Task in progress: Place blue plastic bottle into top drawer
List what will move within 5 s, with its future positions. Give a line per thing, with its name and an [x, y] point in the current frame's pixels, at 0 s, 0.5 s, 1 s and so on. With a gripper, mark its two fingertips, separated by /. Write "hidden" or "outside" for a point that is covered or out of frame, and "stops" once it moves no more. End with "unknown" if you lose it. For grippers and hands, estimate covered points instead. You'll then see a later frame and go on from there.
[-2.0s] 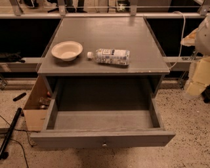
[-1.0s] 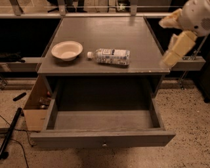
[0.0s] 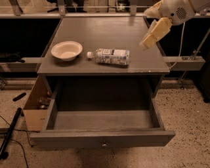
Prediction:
robot gripper: [141, 48]/[144, 13] [133, 55]/[139, 21] [125, 61]/[134, 28] [120, 59]/[126, 28] [118, 61]/[123, 31] [119, 65]/[122, 36] [119, 66]/[120, 42] [118, 64]/[118, 47] [117, 62]/[117, 50] [117, 62]/[117, 50] [121, 63]/[121, 50]

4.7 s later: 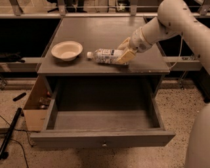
clear plastic bottle with blue-white label: [109, 57] [114, 58] [119, 59] [125, 64] [135, 76] [134, 88] [128, 91] [120, 101] [116, 107] [110, 108] [109, 109]
robot gripper: [117, 62]/[117, 50] [123, 63]/[123, 51] [128, 65]/[129, 52] [134, 71]/[136, 57] [142, 85]/[145, 70] [141, 98]/[145, 83] [135, 99]/[138, 85] [126, 109]/[130, 96] [121, 115]/[125, 102] [115, 115]/[119, 103] [113, 115]/[117, 104]

